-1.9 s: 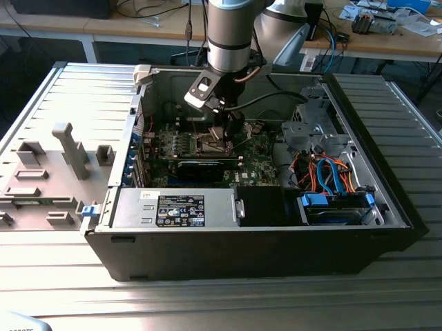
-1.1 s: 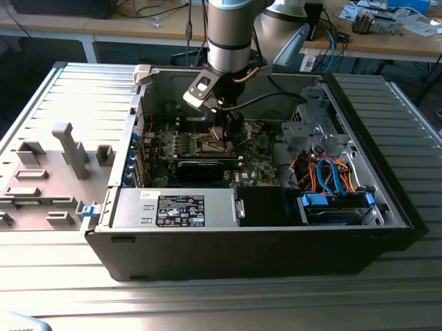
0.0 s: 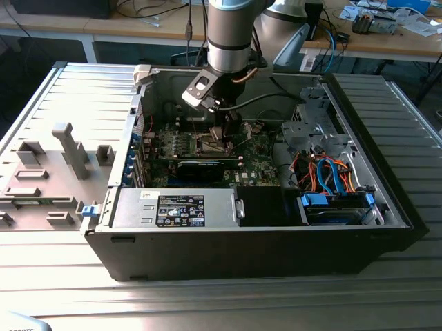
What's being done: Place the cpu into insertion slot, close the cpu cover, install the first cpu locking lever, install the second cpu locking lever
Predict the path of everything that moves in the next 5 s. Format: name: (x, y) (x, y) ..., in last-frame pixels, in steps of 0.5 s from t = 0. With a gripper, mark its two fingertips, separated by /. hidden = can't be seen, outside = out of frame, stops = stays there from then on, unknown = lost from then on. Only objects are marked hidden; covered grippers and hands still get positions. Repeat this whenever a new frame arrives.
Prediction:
gripper: (225, 144)/(220, 131) (225, 145)/(220, 132) (225, 145)/(220, 132) (225, 145)/(221, 132) (224, 146)/(221, 132) (224, 146)/(221, 132) (224, 146)/(221, 133) (221, 146)/(219, 133) (217, 148)/(216, 135) (216, 150)/(214, 137) (215, 152)/(214, 138)

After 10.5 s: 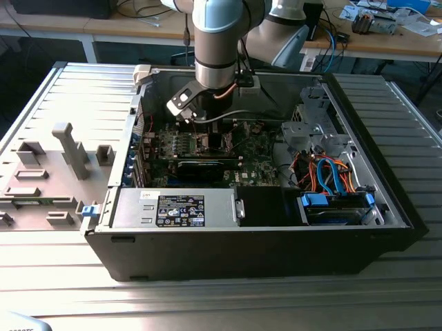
gripper: (214, 156)/(213, 140) (214, 153)/(213, 138) (214, 149)/(213, 138) (213, 142)/(213, 140) (213, 140)/(213, 140) (214, 138)/(214, 138) (214, 134)/(214, 134) (214, 133)/(214, 132) (214, 130)/(214, 130) (214, 128)/(214, 128) (214, 126)/(214, 126)

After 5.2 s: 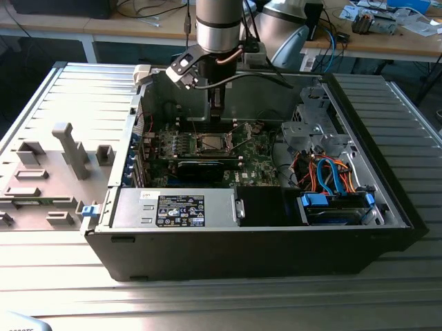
gripper: (214, 125)/(214, 125) (215, 124)/(215, 124) (215, 122)/(215, 122) (215, 120)/(215, 120) (215, 120)/(215, 120) (215, 120)/(215, 120) (216, 121)/(216, 121) (219, 122)/(219, 122) (225, 122)/(225, 122) (229, 122)/(228, 122) (233, 122)/(233, 122)

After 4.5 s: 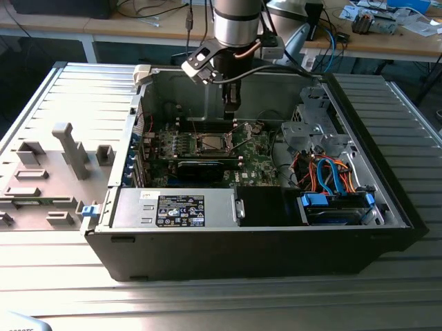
gripper: (229, 122)/(228, 122) (233, 122)/(233, 122) (238, 123)/(238, 123) (244, 126)/(244, 126) (249, 128)/(249, 127) (254, 129)/(254, 128) (257, 130)/(257, 130) (259, 132)/(259, 132) (258, 135)/(258, 135) (256, 136)/(256, 135) (254, 136)/(253, 135)

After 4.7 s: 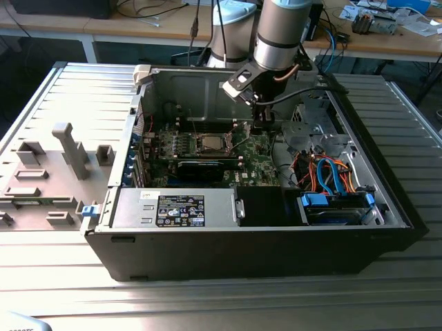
metal CPU socket cover: (239, 135) (238, 134) (237, 134) (236, 133) (229, 136) (213, 142) stops
gripper: (255, 136)/(255, 135) (253, 136)/(252, 135) (250, 135)/(250, 135) (248, 135)/(248, 135) (238, 135)/(238, 135) (221, 136)/(221, 136) (212, 139)/(212, 138) (209, 141)/(209, 141) (206, 144)/(206, 144) stops

